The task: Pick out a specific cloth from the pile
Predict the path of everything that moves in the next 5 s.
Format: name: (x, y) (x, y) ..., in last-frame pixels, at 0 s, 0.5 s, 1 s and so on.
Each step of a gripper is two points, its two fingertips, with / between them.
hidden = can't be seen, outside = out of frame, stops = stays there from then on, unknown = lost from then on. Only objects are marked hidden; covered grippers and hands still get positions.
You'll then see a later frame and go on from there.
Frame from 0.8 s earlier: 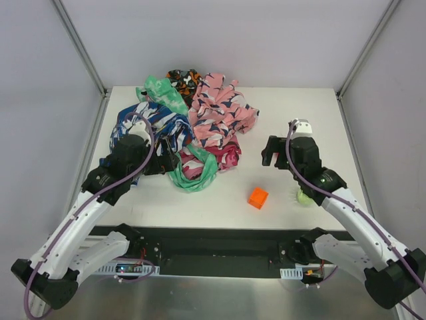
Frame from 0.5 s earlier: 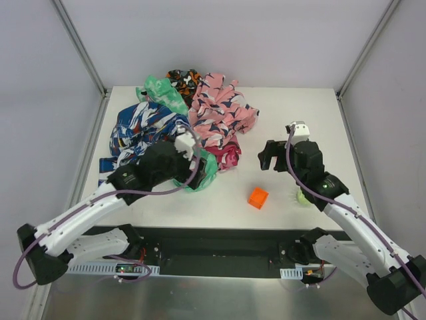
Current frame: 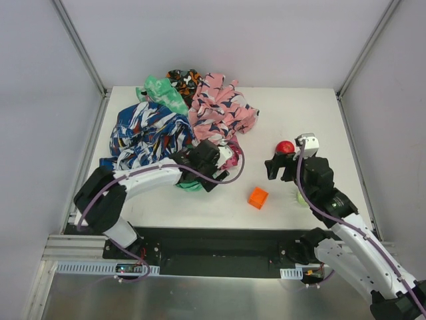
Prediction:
black cloth: hidden hidden (164, 143) (160, 142) (160, 142) (159, 141) (171, 136) (194, 130) (207, 125) (246, 134) (245, 135)
blue patterned cloth: (145, 139) (145, 139) (129, 124) (123, 121) (121, 123) (119, 124) (117, 125) (115, 126) (110, 132) stops
green cloth: (178, 133) (173, 127) (156, 110) (151, 109) (148, 109) (146, 109) (143, 109) (140, 109) (141, 111) (142, 111) (145, 114)
light pink patterned cloth: (220, 111) (219, 106) (214, 84) (212, 84) (211, 84) (210, 85) (208, 86) (205, 87) (203, 87) stops
magenta patterned cloth: (212, 157) (212, 152) (197, 94) (190, 93) (188, 93) (185, 92) (183, 92) (181, 93) (177, 101) (178, 106) (179, 111)
black and orange patterned cloth: (184, 85) (182, 82) (160, 72) (155, 72) (154, 73) (152, 74) (151, 75) (149, 77) (154, 74) (157, 73) (160, 73)
left gripper: (208, 191)/(227, 174) (218, 162)/(232, 151) (185, 93)/(198, 88) (172, 97)/(185, 92) (167, 98)/(180, 93) (163, 98)/(176, 94) (158, 100)/(171, 95) (154, 102)/(166, 98) (156, 107)/(168, 102) (157, 110)/(169, 104) (155, 112)/(169, 107)
right gripper: (271, 179)/(284, 181) (270, 181)/(282, 182) (240, 185)/(253, 183) (178, 150)/(191, 154) (168, 142)/(176, 147) (164, 139)/(170, 144) (178, 134)/(182, 139) (204, 123)/(207, 126) (228, 72)/(232, 78) (280, 29)/(284, 39) (270, 24)/(273, 35)

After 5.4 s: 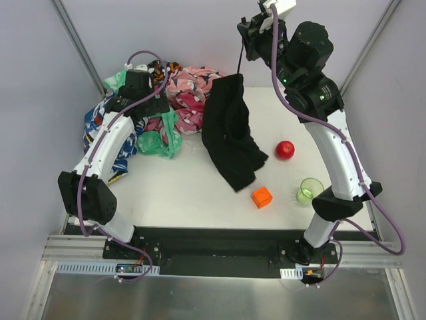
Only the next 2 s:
black cloth: (231, 132) (234, 134) (243, 148) (242, 158) (242, 159)
left gripper: (152, 115)/(168, 111) (154, 127)/(170, 123) (155, 140)/(171, 135) (152, 152)/(168, 146) (150, 155)/(165, 148)
right gripper: (240, 29)/(244, 40) (251, 46)/(254, 56) (252, 89)/(256, 97) (242, 141)/(250, 145) (240, 141)/(254, 143)

